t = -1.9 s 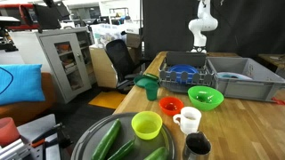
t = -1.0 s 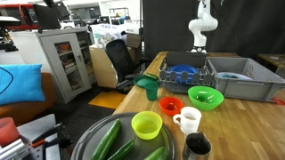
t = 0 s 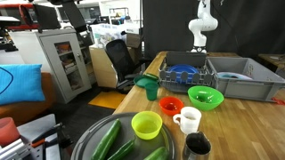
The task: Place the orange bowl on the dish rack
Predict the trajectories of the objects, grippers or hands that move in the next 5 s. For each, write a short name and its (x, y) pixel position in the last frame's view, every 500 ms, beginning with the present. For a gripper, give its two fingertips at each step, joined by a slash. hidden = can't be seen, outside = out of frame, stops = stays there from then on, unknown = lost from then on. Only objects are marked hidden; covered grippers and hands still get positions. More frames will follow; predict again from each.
gripper: (90, 45)/(88, 43) (90, 45)/(88, 42) (93, 44)/(91, 41) (112, 56)/(106, 51) (114, 59)/(108, 54) (114, 59)/(108, 54) (114, 59)/(108, 54) (124, 58)/(116, 54) (138, 59)/(130, 54) (153, 65)/(148, 56) (166, 76)/(164, 64)

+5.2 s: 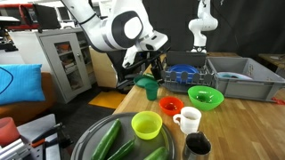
orange bowl: (171, 106) (171, 106) (171, 106) (171, 106) (171, 104) (170, 100) (170, 88) (172, 68) (162, 57) (160, 55) (161, 54)
gripper: (162, 82)/(161, 70) (166, 96)/(166, 85) (169, 104)/(171, 92) (170, 105)/(172, 96) (170, 102)/(170, 100) (170, 96)/(170, 95) (172, 87)/(172, 86) (172, 65)/(172, 64) (160, 53)/(159, 52) (158, 53)/(157, 52) (157, 52)/(157, 52)

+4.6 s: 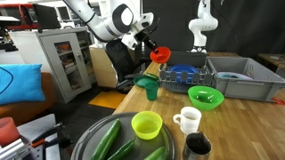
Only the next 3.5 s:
orange bowl: (160, 55) (162, 53) (167, 57) (173, 62) (177, 66) (177, 70) stops
gripper: (157, 53)/(157, 52) (158, 52)/(157, 51) (162, 55)/(162, 55) (172, 61)/(171, 61) (173, 65)/(168, 65) (177, 62)/(167, 61) (175, 53)/(165, 52) (162, 49)/(154, 47)

